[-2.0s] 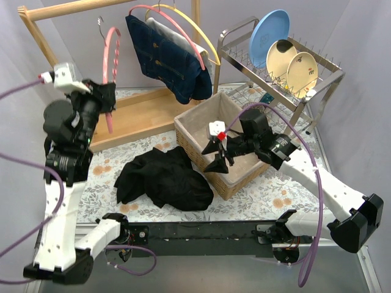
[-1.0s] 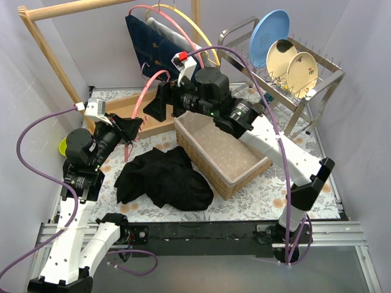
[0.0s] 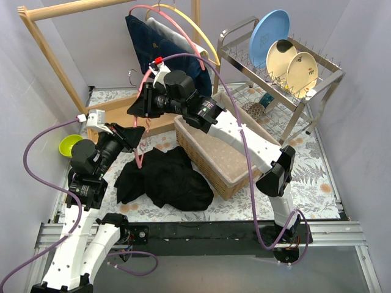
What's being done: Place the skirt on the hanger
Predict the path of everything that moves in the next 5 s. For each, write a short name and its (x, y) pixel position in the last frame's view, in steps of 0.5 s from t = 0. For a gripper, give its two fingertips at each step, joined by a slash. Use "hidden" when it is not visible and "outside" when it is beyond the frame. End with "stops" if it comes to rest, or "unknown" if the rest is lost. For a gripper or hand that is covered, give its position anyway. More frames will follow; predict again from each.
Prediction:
pink hanger with wavy bar: (142, 113) (146, 106) (158, 107) (166, 117) (172, 147) (171, 155) (174, 160) (180, 162) (180, 169) (185, 162) (198, 126)
robot's left gripper: (142, 127)/(143, 127) (137, 133)/(152, 141) (126, 138)/(147, 160) (121, 144)/(141, 171) (152, 153)/(158, 173) (154, 158)/(156, 169) (153, 168)/(153, 170) (153, 162)/(154, 163) (160, 164)/(160, 166) (141, 143)/(160, 161) (149, 155)/(165, 162)
robot's right gripper: (128, 112)/(132, 111) (139, 123)/(139, 123) (164, 138)/(164, 138) (188, 152)/(188, 151) (196, 169)/(195, 169) (198, 172)/(198, 172) (195, 173)/(195, 173) (191, 158)/(190, 154) (193, 152)/(192, 149) (200, 145)/(200, 142) (226, 109)/(228, 107)

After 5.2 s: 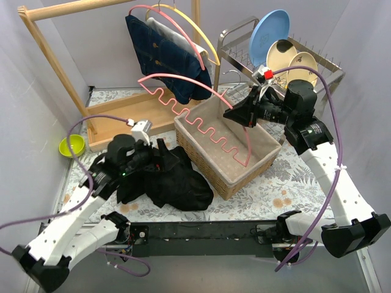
pink hanger with wavy bar: (205, 109) (204, 111) (203, 113) (204, 113) (206, 111) (207, 111) (206, 113) (203, 121) (202, 130) (200, 139) (218, 163)
robot's left gripper: (163, 158)/(178, 159) (174, 168)/(192, 168) (160, 175)/(175, 175) (157, 173)/(174, 170) (166, 170)/(183, 168) (163, 172)/(175, 171) (159, 176)/(159, 176) (153, 186)/(153, 186) (147, 196)/(147, 196) (145, 191)/(145, 191) (146, 182)/(146, 182)
robot's right gripper: (224, 113)/(225, 111) (223, 114)/(224, 113) (222, 117)/(223, 115) (222, 118)/(223, 117) (225, 116)/(227, 114) (226, 118)/(227, 117) (225, 118)/(227, 117) (219, 128)/(219, 127) (187, 135)/(188, 133) (218, 132)/(219, 129) (239, 160)/(239, 157)

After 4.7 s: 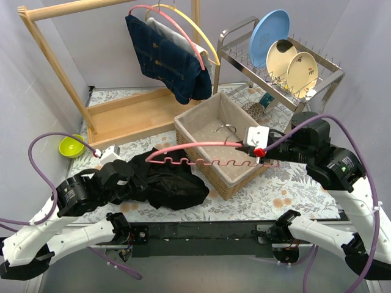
pink hanger with wavy bar: (214, 153) (221, 172) (199, 167) (193, 151) (182, 143) (181, 133) (185, 138) (191, 160) (196, 171) (198, 178) (197, 181)
black skirt: (161, 180) (159, 179) (152, 185) (147, 168) (151, 160) (150, 156) (150, 158) (150, 182) (149, 195) (152, 207) (156, 211)
robot's left gripper: (146, 185)/(146, 185) (146, 179)/(146, 179) (149, 169)/(149, 169) (146, 152)/(146, 152) (172, 134)/(172, 134) (173, 131)/(182, 128) (144, 121)/(165, 128) (154, 142)/(169, 158) (161, 170)/(169, 183) (170, 189)/(171, 190) (174, 189)/(176, 191)
robot's right gripper: (234, 147)/(234, 144) (233, 164)/(233, 161) (200, 158)/(201, 155) (205, 138)/(206, 136) (196, 127)/(198, 125) (193, 118)/(195, 116) (191, 126)/(192, 124) (194, 149)/(194, 146) (195, 160)/(195, 157) (198, 167)/(198, 164) (196, 169)/(195, 166)

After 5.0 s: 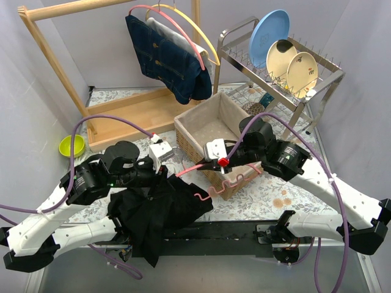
pink hanger with wavy bar: (197, 181) (192, 180) (178, 174) (180, 173) (194, 177) (192, 177) (190, 177) (165, 159) (146, 144) (148, 148) (155, 153)
black skirt: (156, 211) (156, 211) (156, 208) (153, 207) (157, 205) (158, 206) (158, 206) (148, 199) (135, 190) (136, 190) (141, 193)
robot's left gripper: (174, 189)/(176, 191) (177, 185)/(178, 187) (166, 174)/(167, 175) (164, 168)/(165, 170) (156, 165)/(165, 182) (178, 178)/(181, 183) (178, 178)/(179, 180) (156, 166)/(158, 168) (131, 150)/(133, 152) (136, 157)/(138, 159) (143, 159)/(144, 162)
robot's right gripper: (195, 169)/(195, 166) (192, 169)/(192, 166) (180, 175)/(176, 163) (177, 169)/(177, 167) (196, 171)/(195, 168) (195, 171)/(194, 168) (193, 170)/(192, 167) (191, 159)/(188, 137) (207, 145)/(209, 128) (189, 152)/(190, 143) (192, 177)/(188, 163)

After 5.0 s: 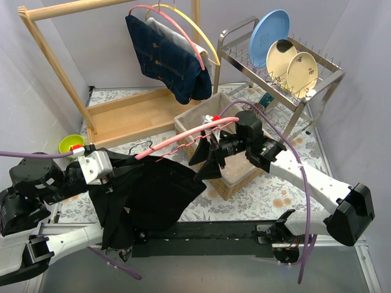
black skirt: (142, 193) (141, 193) (142, 192) (145, 187) (150, 179) (149, 181) (145, 184) (146, 183) (150, 179) (152, 177) (152, 176)
robot's left gripper: (143, 160)/(144, 162) (143, 161)/(144, 163) (141, 159)/(142, 162) (140, 159)/(141, 161) (139, 168)/(140, 170) (141, 164)/(142, 167) (143, 159)/(145, 161) (143, 161)/(144, 163) (145, 162)/(147, 164) stops
robot's right gripper: (193, 179)/(188, 165) (196, 169)/(197, 155) (191, 182)/(190, 169) (192, 174)/(192, 174) (209, 133)/(209, 133) (206, 141)/(206, 141) (204, 150)/(205, 147) (207, 143)/(207, 143) (215, 123)/(215, 123) (217, 121)/(217, 121) (217, 119)/(217, 119)

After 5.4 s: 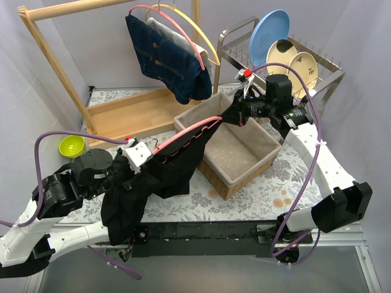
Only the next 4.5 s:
pink hanger with wavy bar: (160, 155) (160, 155) (159, 154) (160, 150) (157, 147) (150, 145) (151, 147) (147, 143) stops
black skirt: (152, 176) (153, 175) (153, 175) (156, 172) (156, 170) (153, 168) (156, 167) (155, 166) (157, 166) (159, 165)
robot's left gripper: (145, 164)/(146, 166) (143, 163)/(144, 165) (141, 164)/(143, 166) (144, 162)/(145, 164) (143, 155)/(145, 157) (131, 160)/(132, 162) (136, 164)/(138, 165) (132, 159)/(134, 160) (130, 159)/(132, 160) (128, 155)/(129, 157)
robot's right gripper: (218, 117)/(218, 117) (219, 116)/(219, 116) (220, 115)/(220, 115) (222, 113)/(222, 113) (222, 104)/(222, 104) (205, 109)/(205, 109) (213, 100)/(213, 100) stops

